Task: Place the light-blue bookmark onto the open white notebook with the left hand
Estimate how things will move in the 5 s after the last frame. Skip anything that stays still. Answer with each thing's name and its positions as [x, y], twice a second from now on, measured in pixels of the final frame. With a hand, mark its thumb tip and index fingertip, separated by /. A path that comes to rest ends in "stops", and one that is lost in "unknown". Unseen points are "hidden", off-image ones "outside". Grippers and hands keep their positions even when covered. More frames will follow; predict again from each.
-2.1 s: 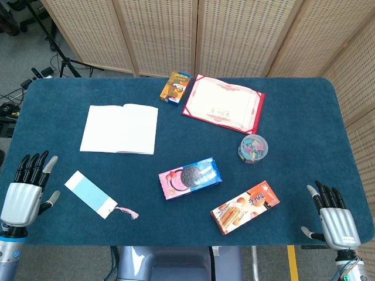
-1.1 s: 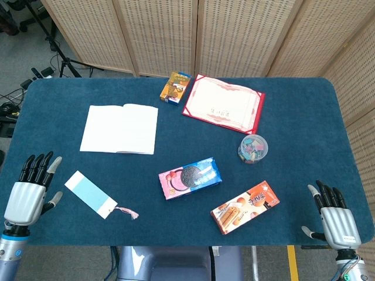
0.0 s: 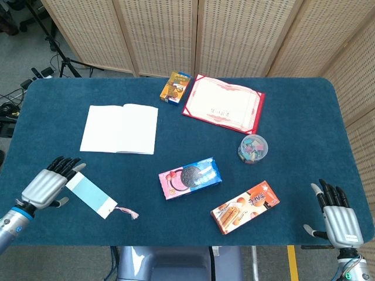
light-blue bookmark with pink tassel: [91, 195] [91, 195] [91, 195] [91, 195] [91, 195] [91, 195] [91, 195] [91, 195] [91, 195] [91, 193] [90, 184]
left robot hand: [67, 198]/[85, 164] [75, 197]/[93, 172] [79, 200]/[97, 177] [79, 201]/[98, 180] [79, 201]/[97, 180] [79, 200]/[97, 181] [79, 200]/[96, 181] [79, 199]/[95, 181] [78, 199]/[94, 181] [78, 197]/[93, 179] [75, 189]/[90, 170]

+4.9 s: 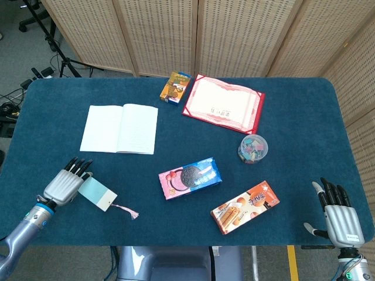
light-blue bookmark with pink tassel: [91, 188] [83, 169] [74, 153] [78, 141] [91, 134] [96, 129] [95, 127] [99, 126] [103, 127] [111, 132] [112, 133]
left robot hand: [76, 193]/[92, 174] [70, 177]/[81, 155] [66, 164]/[70, 141] [73, 154]/[73, 132] [87, 149]/[85, 130] [93, 144]/[88, 127] [94, 142]/[88, 127] [98, 141]/[92, 127] [102, 139]/[95, 126] [105, 137]/[99, 127] [103, 135]/[99, 128]
right robot hand: [304, 224]/[312, 182] [304, 224]/[313, 182] [304, 224]/[312, 183] [304, 224]/[312, 183] [307, 223]/[316, 181] [308, 223]/[317, 181] [308, 223]/[318, 181] [310, 222]/[320, 180] stops

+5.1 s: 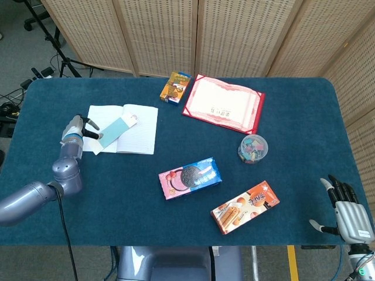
light-blue bookmark with pink tassel: [112, 133] [112, 133] [112, 133] [112, 133] [112, 133] [112, 133] [112, 133] [112, 133] [112, 133] [111, 133] [104, 133]
left robot hand: [103, 135]/[98, 129] [104, 138]/[101, 122] [88, 142]/[90, 116] [80, 145]/[89, 121] [84, 146]/[95, 124] [92, 143]/[103, 121] [101, 143]/[113, 120] [109, 141]/[120, 122] [115, 139]/[126, 122] [116, 142]/[128, 124] [110, 141]/[119, 124]

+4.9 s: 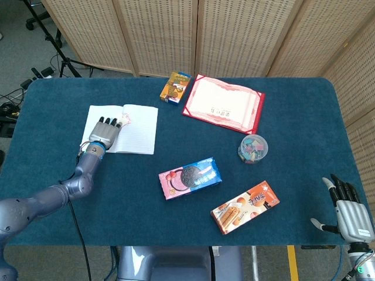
left robot hand: [111, 141]/[121, 124] [103, 140]/[112, 124] [97, 141]/[104, 125] [98, 141]/[108, 123] [83, 154]/[97, 133] [69, 162]/[84, 141] [68, 164]/[81, 145] [70, 166]/[82, 149] [74, 167]/[85, 150] [78, 166]/[89, 149] [83, 164]/[95, 147]

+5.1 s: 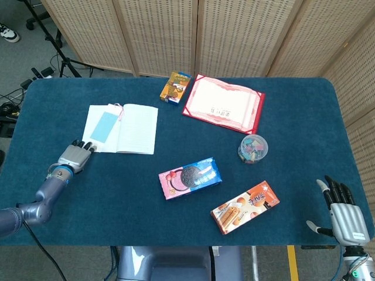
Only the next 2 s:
left robot hand: [84, 164]/[96, 147] [93, 165]/[105, 148] [98, 166]/[111, 150] [97, 159]/[109, 138] [88, 169]/[97, 131]

